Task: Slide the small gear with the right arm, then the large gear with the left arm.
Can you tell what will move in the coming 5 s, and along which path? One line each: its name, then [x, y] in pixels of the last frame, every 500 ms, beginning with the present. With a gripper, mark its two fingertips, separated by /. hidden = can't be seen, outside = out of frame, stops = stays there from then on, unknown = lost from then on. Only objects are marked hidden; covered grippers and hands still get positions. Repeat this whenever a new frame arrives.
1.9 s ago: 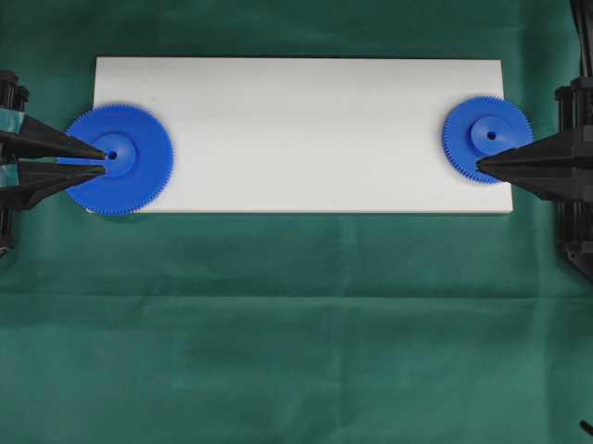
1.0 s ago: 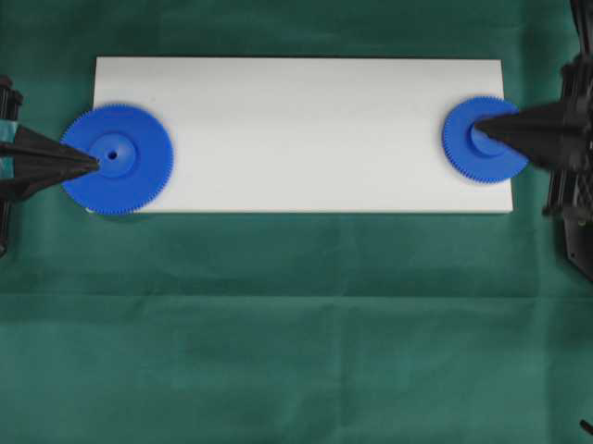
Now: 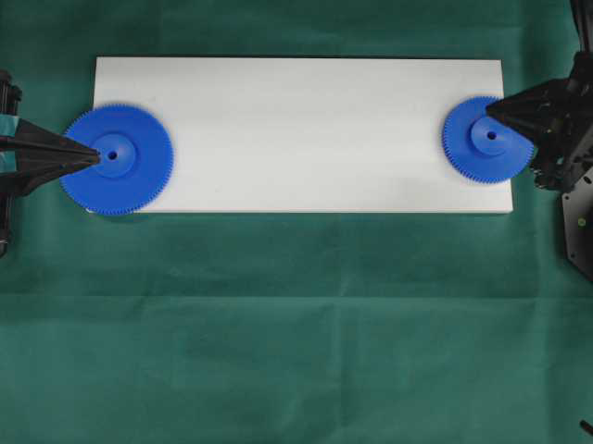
small blue gear: [487, 139] [487, 139] [487, 139] [487, 139] [487, 139] [487, 139] [484, 137] [482, 135] [480, 135] [402, 132] [275, 128]
robot's right gripper: [488, 123]/[502, 98] [486, 143]/[503, 123] [492, 143]/[511, 125] [487, 146]/[505, 127] [485, 146]/[502, 128] [485, 146]/[503, 127] [480, 145]/[498, 127] [483, 145]/[502, 127] [484, 145]/[502, 128] [420, 144]/[436, 124] [277, 142]/[289, 119]

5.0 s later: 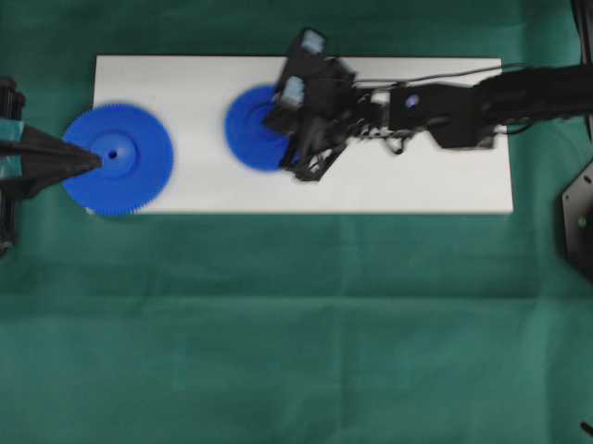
small blue gear: [269, 128] [203, 145] [195, 147] [197, 148] [252, 139] [363, 119] [415, 129] [435, 130] [455, 132] [465, 132] [465, 132]
large blue gear: [117, 159] [98, 162] stops
robot's right gripper: [273, 143]/[285, 119] [193, 158]/[203, 132] [196, 158]/[206, 132] [198, 158]/[208, 132] [257, 149]/[268, 123] [375, 132]/[391, 112] [425, 143]/[444, 125] [461, 144]/[482, 128] [463, 140]/[484, 123] [463, 108]/[481, 89] [475, 108]/[491, 87]

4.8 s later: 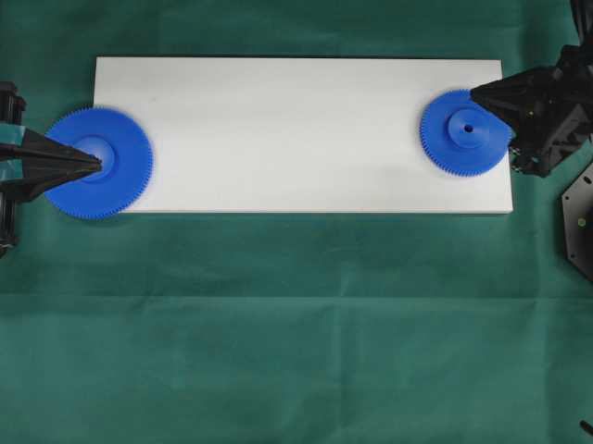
large blue gear: [95, 163] [95, 163] [95, 163] [95, 163] [95, 163] [95, 163] [95, 163] [95, 163] [104, 160] [124, 152] [257, 130]
robot's left gripper: [90, 157]/[90, 157] [92, 158]/[92, 158] [92, 158]/[92, 158] [86, 140]/[86, 140] [75, 138]/[75, 138] [91, 148]/[91, 148] [86, 141]/[86, 141] [92, 147]/[92, 147] [100, 146]/[100, 146] [112, 142]/[112, 142] [256, 122]/[256, 122]
robot's right gripper: [472, 107]/[487, 86] [474, 122]/[485, 99] [476, 162]/[480, 130] [476, 164]/[480, 132] [476, 165]/[480, 133] [476, 166]/[480, 134] [476, 167]/[480, 135] stops

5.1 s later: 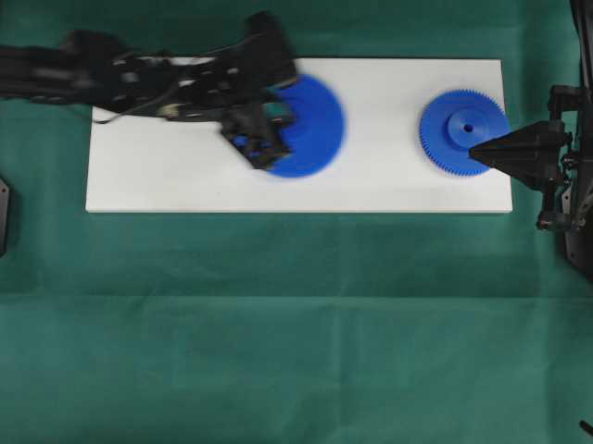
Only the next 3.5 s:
small blue gear: [465, 132] [480, 132] [486, 132] stops
large blue gear: [290, 125] [370, 138] [389, 141] [384, 142] [303, 129] [208, 129] [161, 136] [141, 140]
robot's left gripper: [291, 121]/[291, 121] [385, 134]/[385, 134] [401, 137]/[401, 137] [398, 136]/[398, 136] [299, 126]/[299, 126] [191, 129]/[191, 129] [130, 137]/[130, 137] [124, 136]/[124, 136]
robot's right gripper: [477, 172]/[481, 141] [479, 176]/[482, 145] [480, 178]/[483, 147] [480, 178]/[483, 147] [481, 178]/[484, 147] [475, 172]/[478, 141] [458, 172]/[462, 142] [457, 173]/[461, 143]

